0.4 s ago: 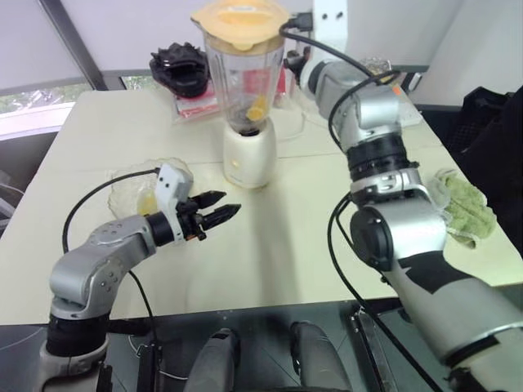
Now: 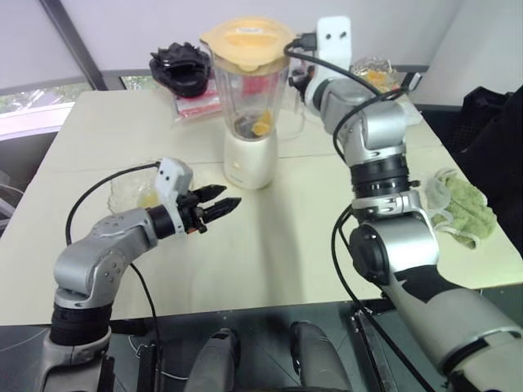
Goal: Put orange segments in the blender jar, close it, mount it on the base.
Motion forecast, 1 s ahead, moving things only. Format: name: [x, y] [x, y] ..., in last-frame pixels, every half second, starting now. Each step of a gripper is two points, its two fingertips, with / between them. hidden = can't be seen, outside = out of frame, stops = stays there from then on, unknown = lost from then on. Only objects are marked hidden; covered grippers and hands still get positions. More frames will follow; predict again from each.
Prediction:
right gripper: [289, 77]/[298, 71] [276, 94]/[297, 87] [291, 140]/[311, 136]

